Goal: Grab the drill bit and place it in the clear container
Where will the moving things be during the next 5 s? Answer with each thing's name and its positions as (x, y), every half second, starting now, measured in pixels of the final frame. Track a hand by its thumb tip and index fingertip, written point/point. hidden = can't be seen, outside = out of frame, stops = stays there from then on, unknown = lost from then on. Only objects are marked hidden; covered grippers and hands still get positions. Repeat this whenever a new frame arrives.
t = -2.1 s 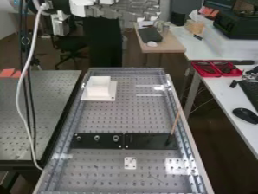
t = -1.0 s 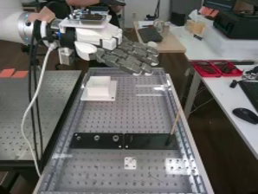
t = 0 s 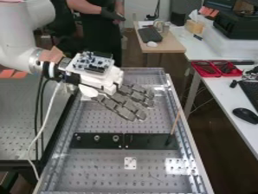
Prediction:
grey and white robot hand: (114, 109)/(133, 119) (119, 124)/(137, 135) (123, 140)/(141, 150) (129, 143)/(148, 155) (134, 146)/(154, 160) (140, 146)/(159, 163) (145, 145)/(164, 163) (148, 143)/(167, 162) (149, 143)/(168, 163) (150, 142)/(170, 162) (151, 141)/(172, 163)
human hand, in black glove on the left: (120, 17)/(125, 19) (121, 20)/(127, 23) (123, 23)/(129, 26) (124, 25)/(131, 28) (125, 28)/(132, 30) (126, 30)/(132, 31) (126, 30)/(134, 31) (128, 31)/(135, 32) (128, 32)/(135, 33) (129, 32)/(136, 34) (130, 33)/(137, 35)
human hand, bare on the right: (115, 21)/(119, 23) (119, 32)/(122, 36) (122, 44)/(125, 48) (122, 42)/(125, 47) (122, 41)/(125, 46) (122, 43)/(125, 48) stops

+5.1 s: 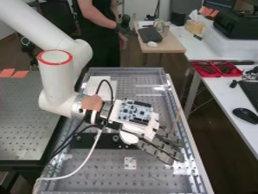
grey and white robot hand: (151, 141)/(172, 164) (152, 141)/(174, 165) (152, 141)/(175, 167) (151, 140)/(175, 167) (151, 140)/(174, 166) (151, 139)/(175, 164) (151, 138)/(177, 165) (154, 131)/(181, 156) (156, 128)/(185, 152) (156, 115)/(187, 131) (154, 101)/(186, 112)
human hand, in black glove on the left: (130, 33)/(137, 35) (130, 33)/(138, 35) (131, 34)/(139, 36) (131, 34)/(138, 36) (131, 34)/(138, 36) (131, 34)/(138, 36) (131, 33)/(139, 34) (132, 29)/(140, 29) (132, 24)/(140, 24) (131, 17)/(139, 17) (130, 12)/(138, 11)

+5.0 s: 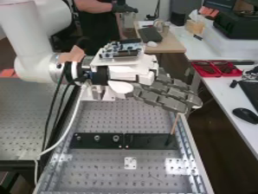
thin dark drill bit: hidden (150, 87) (145, 77) (142, 70) (141, 61) (139, 52) (140, 49) (141, 56) (142, 68) (142, 76) (142, 79)
grey and white robot hand: (154, 101)/(186, 112) (146, 83)/(182, 85) (141, 74)/(175, 72) (138, 65)/(168, 59) (137, 58)/(166, 51) (136, 51)/(165, 42) (137, 48)/(165, 42) (138, 55)/(167, 53) (140, 66)/(168, 69) (141, 74)/(168, 77) (141, 77)/(167, 82)
human hand, in black glove on the left: (130, 12)/(138, 11) (129, 6)/(137, 5) (127, 4)/(135, 3) (126, 2)/(134, 1) outside outside outside (129, 8)/(137, 7) (130, 14)/(138, 14) (131, 17)/(139, 18) (131, 17)/(139, 19)

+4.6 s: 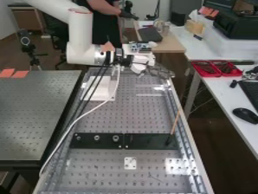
thin dark drill bit: (142, 77) (142, 79) (140, 87) (139, 89) stops
grey and white robot hand: (141, 75)/(168, 79) (142, 77)/(167, 82) (144, 78)/(167, 85) (137, 70)/(160, 76) (125, 64)/(148, 70) (112, 60)/(136, 66) (108, 55)/(132, 62) (107, 51)/(131, 57) (105, 47)/(130, 54) stops
human hand, in black glove on the left: (131, 18)/(139, 19) (131, 17)/(139, 19) (130, 16)/(137, 18) (125, 8)/(132, 9) outside outside outside outside outside outside outside
human hand, bare on the right: outside (123, 43)/(125, 48) (123, 42)/(125, 47) (135, 36)/(140, 36) (139, 36)/(146, 34) (141, 37)/(150, 34) (142, 37)/(150, 34) (143, 36)/(151, 34) stops

